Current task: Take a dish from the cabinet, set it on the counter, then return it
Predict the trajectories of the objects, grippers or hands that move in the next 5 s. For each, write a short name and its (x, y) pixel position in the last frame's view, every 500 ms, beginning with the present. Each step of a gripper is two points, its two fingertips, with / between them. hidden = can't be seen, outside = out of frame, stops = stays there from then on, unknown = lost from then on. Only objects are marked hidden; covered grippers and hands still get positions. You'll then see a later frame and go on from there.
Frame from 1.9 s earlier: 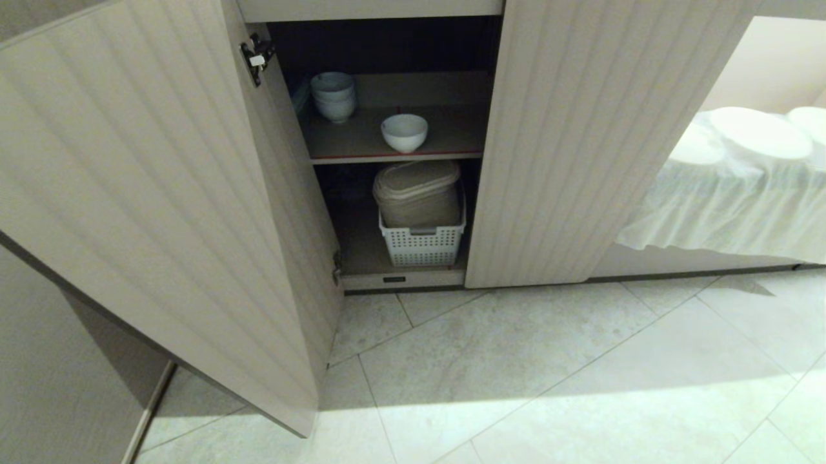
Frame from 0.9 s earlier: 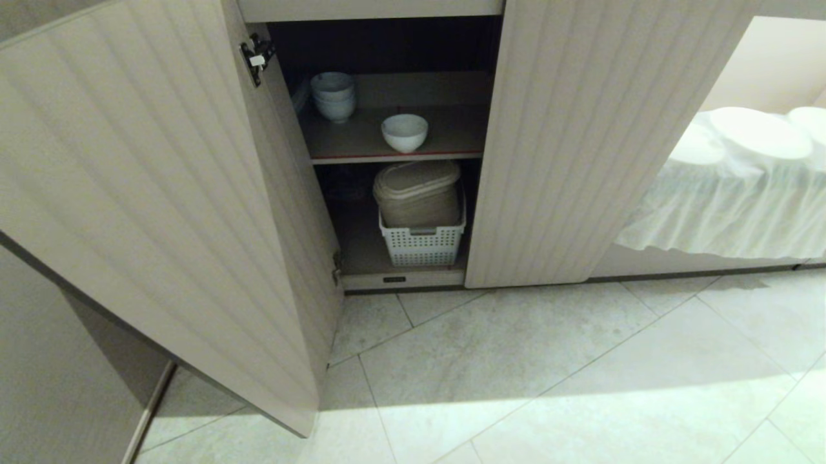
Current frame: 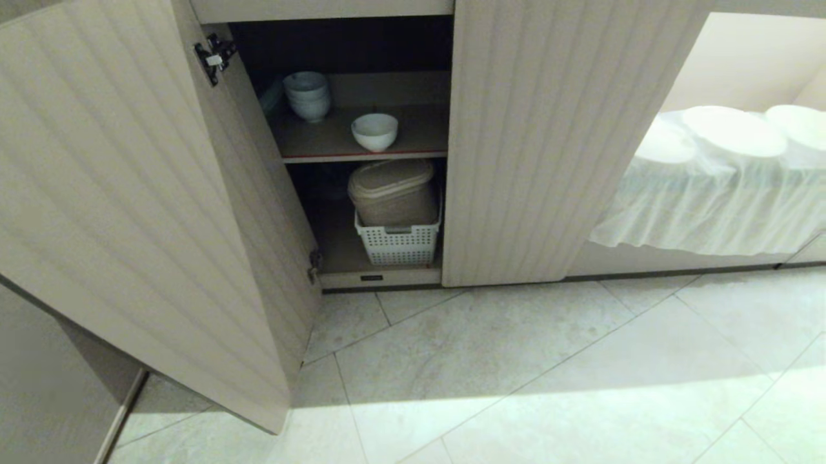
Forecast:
white bowl: (374, 131) (333, 131) (324, 131) (323, 131) (323, 131) (317, 144) (306, 171) (294, 201) (282, 231) (275, 245) (275, 245)

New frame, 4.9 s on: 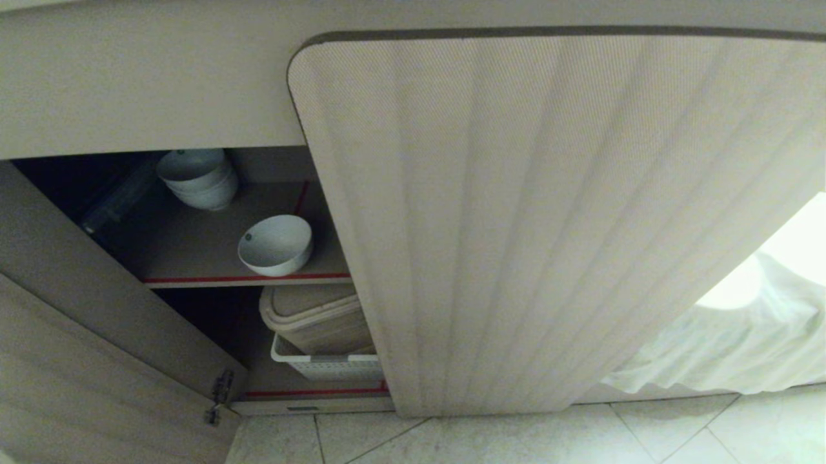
robot's left gripper: outside outside outside (40, 439)/(43, 440) (99, 394)/(102, 395) (147, 390)/(150, 390) (171, 353)/(173, 353) (198, 336)/(199, 335) (207, 327)/(209, 326) (204, 309)/(205, 307) (213, 304)/(215, 302)

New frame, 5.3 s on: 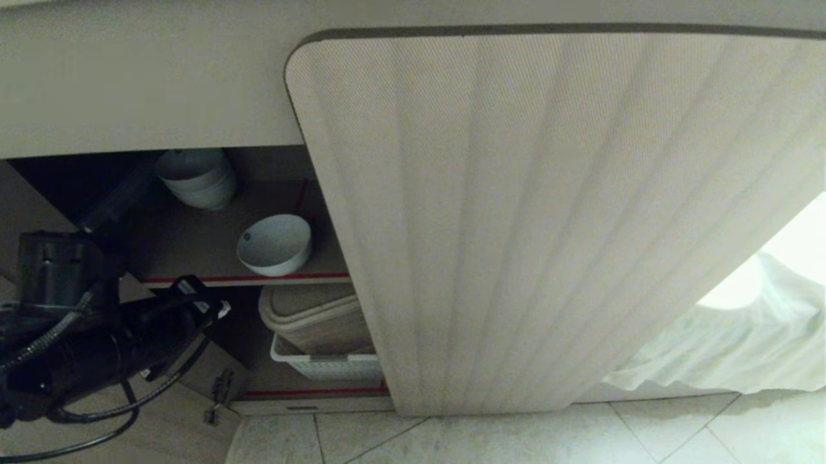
robot's left gripper: (217, 305)/(218, 303) (212, 310)/(222, 299) (198, 319)/(232, 280) (199, 316)/(241, 268) (204, 320)/(249, 270) (211, 308)/(256, 259) (214, 301)/(260, 252) (216, 298)/(265, 252) (218, 290)/(269, 248) stops

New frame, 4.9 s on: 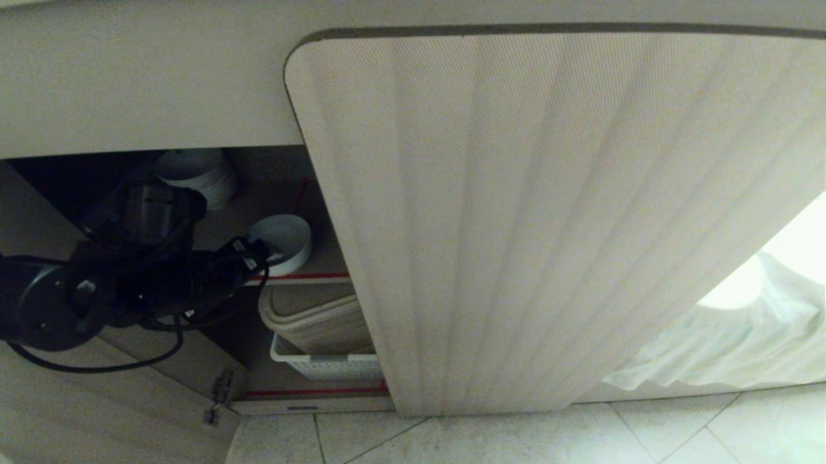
white bowl: (275, 245) (275, 245) (275, 245) (275, 245) (275, 245) (286, 245) (288, 245) (284, 252) (279, 261) (278, 263) (274, 272)
robot's left gripper: (221, 289)/(272, 248) (226, 281)/(276, 242) (227, 279)/(278, 239) (228, 280)/(278, 240) (232, 278)/(276, 244) (253, 261)/(255, 260) (253, 262)/(254, 261) (250, 270)/(252, 269) (242, 282)/(244, 281) (241, 283)/(242, 282) (237, 291)/(238, 290)

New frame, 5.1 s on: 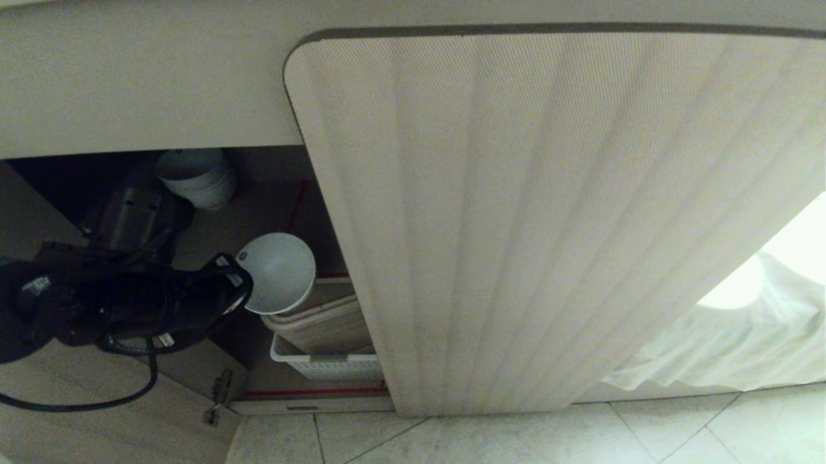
white bowl: (274, 273) (264, 302) (257, 332) (253, 367) (242, 400) (226, 428) (215, 447) (210, 459) hidden hidden hidden
robot's left gripper: (236, 294)/(238, 293) (225, 325)/(226, 324) (216, 355)/(217, 354) (207, 388)/(209, 387) (196, 423)/(198, 422) (180, 445)/(182, 444) outside outside outside outside outside

